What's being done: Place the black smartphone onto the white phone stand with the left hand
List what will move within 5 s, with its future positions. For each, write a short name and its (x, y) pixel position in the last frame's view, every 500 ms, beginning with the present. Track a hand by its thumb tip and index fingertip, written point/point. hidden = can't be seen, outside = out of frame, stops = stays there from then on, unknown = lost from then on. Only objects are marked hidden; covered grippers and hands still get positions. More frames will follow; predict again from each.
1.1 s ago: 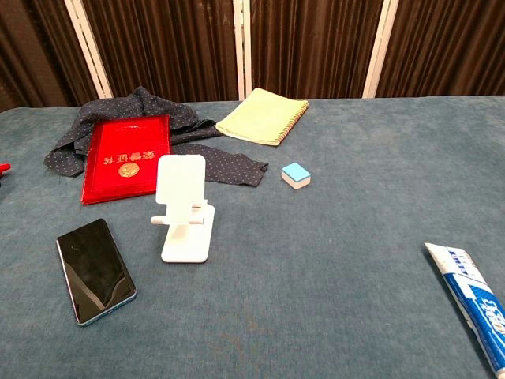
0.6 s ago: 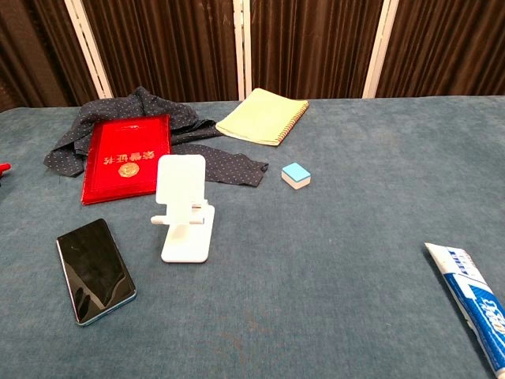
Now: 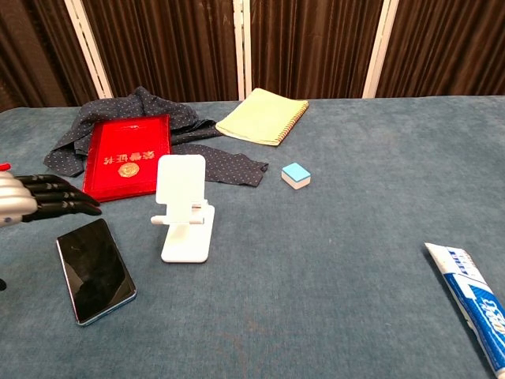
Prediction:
black smartphone: (95, 271) (95, 271) (88, 277) (77, 260) (95, 188) (154, 134) (174, 149) (178, 156) (176, 160) (178, 163) (181, 164)
left robot hand: (3, 285)/(100, 212) (36, 300)/(135, 244) (58, 298)/(141, 257) (57, 285)/(116, 248) (74, 211)/(129, 185) (132, 147)/(186, 138) (150, 160)/(211, 163) (153, 165)/(214, 172) (150, 168)/(211, 177) (148, 168)/(213, 181) (144, 167)/(215, 182)

